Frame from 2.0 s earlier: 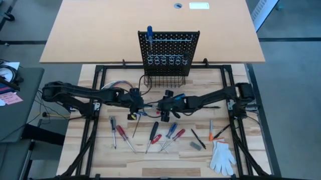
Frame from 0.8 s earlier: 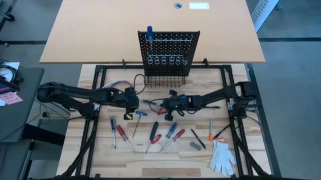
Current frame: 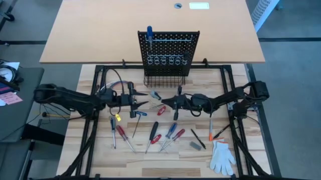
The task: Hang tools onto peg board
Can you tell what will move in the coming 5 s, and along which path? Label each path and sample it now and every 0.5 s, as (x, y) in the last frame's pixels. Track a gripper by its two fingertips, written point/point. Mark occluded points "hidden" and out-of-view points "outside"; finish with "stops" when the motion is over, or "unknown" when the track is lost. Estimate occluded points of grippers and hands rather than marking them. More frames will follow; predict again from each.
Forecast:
gray-handled screwdriver: (156, 96) (156, 96) (156, 94) (152, 82) (144, 56) (148, 51) (147, 49) (146, 48) (148, 52) stops
robot's left gripper: (148, 95)/(149, 101) (158, 89)/(160, 98) (157, 91)/(158, 96) (151, 74)/(153, 79) (146, 51)/(148, 56) (149, 47)/(151, 52) (147, 45)/(149, 49) (148, 45)/(150, 49) (147, 43)/(152, 52) (138, 43)/(142, 52) (147, 78)/(149, 88)

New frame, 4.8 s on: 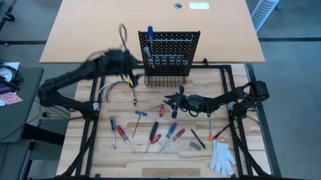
robot's left gripper: (143, 63)/(146, 73) (143, 94)/(144, 104) (143, 103)/(142, 112) (148, 106)/(146, 114) (149, 105)/(148, 111) (148, 108)/(148, 108) (146, 107)/(146, 107) (144, 110)/(144, 111) (145, 110)/(145, 110) (145, 110)/(145, 110) (145, 106)/(144, 107)
robot's right gripper: (163, 101)/(164, 96) (165, 102)/(166, 98) (166, 102)/(168, 96) (166, 103)/(168, 96) (166, 103)/(168, 96) (166, 103)/(168, 96) (166, 103)/(168, 97) (166, 112)/(166, 105) (159, 116)/(159, 108) (158, 113)/(158, 110) (161, 109)/(161, 108)

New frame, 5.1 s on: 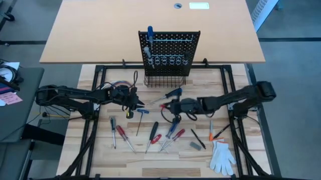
short red tool: (163, 106) (173, 68) hidden hidden (183, 60) (184, 57) hidden hidden hidden hidden (175, 82)
robot's left gripper: (144, 105)/(144, 107) (144, 105)/(143, 108) (144, 105)/(143, 108) (144, 105)/(143, 108) (144, 105)/(143, 108) (144, 105)/(143, 108) (144, 105)/(143, 108) (144, 105)/(143, 108) (145, 104)/(145, 107) (152, 98)/(152, 101) (163, 87)/(162, 93)
robot's right gripper: (163, 105)/(163, 104) (178, 70)/(179, 69) (189, 63)/(189, 61) (192, 63)/(192, 62) (190, 66)/(191, 64) (192, 60)/(192, 59) (188, 63)/(188, 61) (188, 60)/(188, 58) (188, 61)/(189, 59) (192, 62)/(192, 60) (183, 84)/(183, 81)

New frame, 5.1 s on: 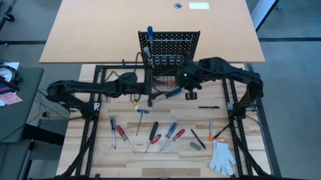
short red tool: (175, 82) (174, 83) (173, 85) (172, 85) (169, 85) (161, 85) (160, 84) (160, 85) (160, 85) (162, 82) (174, 65)
robot's left gripper: (167, 83)/(167, 91) (173, 79)/(174, 87) (174, 81)/(174, 86) (175, 84)/(175, 86) (171, 83)/(171, 85) (159, 84)/(159, 85) (160, 84)/(160, 86) (160, 84)/(160, 86) (160, 84)/(160, 86) (160, 83)/(160, 87) (150, 80)/(151, 86)
robot's right gripper: (181, 84)/(181, 82) (181, 85)/(181, 82) (179, 86)/(179, 84) (179, 86)/(179, 84) (185, 87)/(185, 82) (172, 87)/(173, 81) (164, 90)/(165, 83) (165, 89)/(165, 83) (165, 88)/(165, 84) (165, 87)/(165, 85) (182, 66)/(183, 65)

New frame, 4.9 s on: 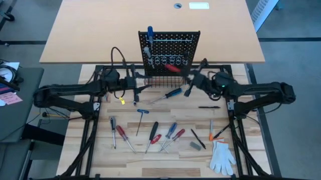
short red tool: (173, 68) (181, 53) (181, 54) (182, 54) (180, 53) (180, 52) (180, 52) (178, 55) (178, 57) stops
robot's left gripper: (152, 78)/(153, 84) (149, 85)/(149, 92) stops
robot's right gripper: (177, 72)/(178, 70) (184, 57)/(185, 56) (184, 58)/(185, 57) (186, 57)/(187, 56) (184, 56)/(185, 55) (183, 55)/(184, 54) (183, 56)/(184, 55) (181, 58)/(182, 57) (179, 61)/(182, 57) (176, 66)/(180, 60) (177, 86)/(179, 79)

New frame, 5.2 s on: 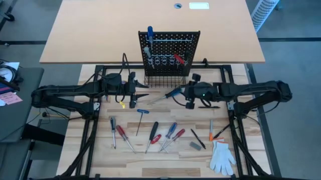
long red-handled screwdriver: (124, 137) (124, 137) (124, 137) (124, 137) (124, 137) (124, 137) (124, 137) (124, 137) (124, 137) (126, 135) (130, 130)
robot's left gripper: (149, 88)/(149, 94) (149, 88)/(149, 94) (149, 88)/(149, 94) (148, 90)/(148, 96) (145, 97)/(146, 102) (138, 107)/(139, 111) (144, 110)/(144, 114) (143, 110)/(144, 113) (136, 119)/(135, 123) (119, 128)/(118, 132) (125, 122)/(123, 128)
robot's right gripper: (180, 92)/(181, 86) (171, 92)/(173, 87) (162, 93)/(164, 88) (159, 98)/(160, 93) (160, 118)/(160, 113) (161, 124)/(161, 119) (161, 119)/(161, 114) stops

